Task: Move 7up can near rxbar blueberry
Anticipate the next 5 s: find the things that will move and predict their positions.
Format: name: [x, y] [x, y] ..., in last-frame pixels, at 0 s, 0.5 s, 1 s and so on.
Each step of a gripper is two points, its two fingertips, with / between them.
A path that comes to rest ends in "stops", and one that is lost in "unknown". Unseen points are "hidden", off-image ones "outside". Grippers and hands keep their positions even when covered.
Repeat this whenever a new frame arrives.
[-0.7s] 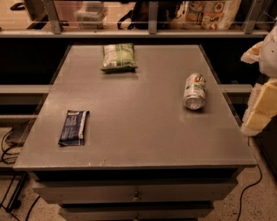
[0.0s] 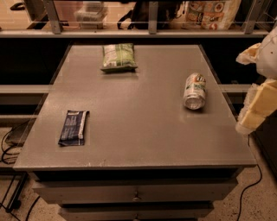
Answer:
7up can: [195, 91] [195, 91] [195, 91] [195, 91] [195, 91] [195, 91] [195, 91] [191, 89] [185, 82] [180, 75] [168, 77]
robot gripper: [239, 129]/[237, 60] [213, 121]/[218, 61] [204, 119]/[211, 63] [201, 118]/[211, 65] [196, 111]/[213, 64] [192, 106]/[212, 64] [188, 104]/[205, 66] [184, 101]/[194, 69] [178, 93]/[187, 64] [173, 86]/[181, 57] [162, 88]/[168, 58]

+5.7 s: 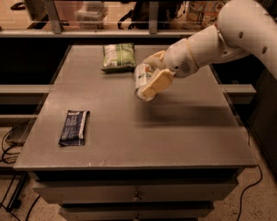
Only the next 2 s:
7up can: [145, 82] [125, 94] [111, 105] [106, 109] [101, 113]
robot gripper: [143, 94]/[143, 62] [123, 106]/[122, 73] [109, 118]/[110, 85] [103, 122]/[110, 85] [98, 125]/[110, 85]

